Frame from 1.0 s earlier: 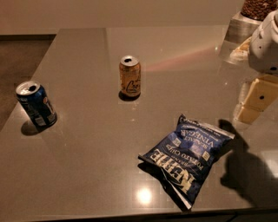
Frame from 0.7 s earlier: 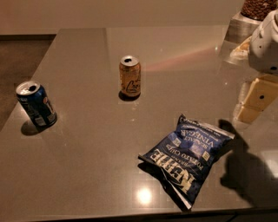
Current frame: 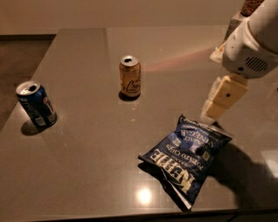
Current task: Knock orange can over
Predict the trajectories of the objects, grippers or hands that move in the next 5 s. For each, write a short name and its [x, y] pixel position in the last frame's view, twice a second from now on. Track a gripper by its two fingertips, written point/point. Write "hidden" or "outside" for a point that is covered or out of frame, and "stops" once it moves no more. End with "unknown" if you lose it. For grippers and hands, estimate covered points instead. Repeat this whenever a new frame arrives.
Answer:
orange soda can: [130, 77] [130, 77] [130, 77] [130, 77] [130, 77] [131, 76] [132, 74] [147, 68] [163, 69] [168, 73] [168, 79]
robot gripper: [205, 121]/[211, 58] [169, 111]/[185, 60] [142, 100]/[165, 55] [127, 95]/[152, 54] [114, 92]/[138, 58] [118, 81]/[130, 63] [120, 75]/[129, 63] [135, 72]/[142, 60] [152, 75]/[157, 62] [157, 80]/[160, 67] [158, 86]/[161, 73]

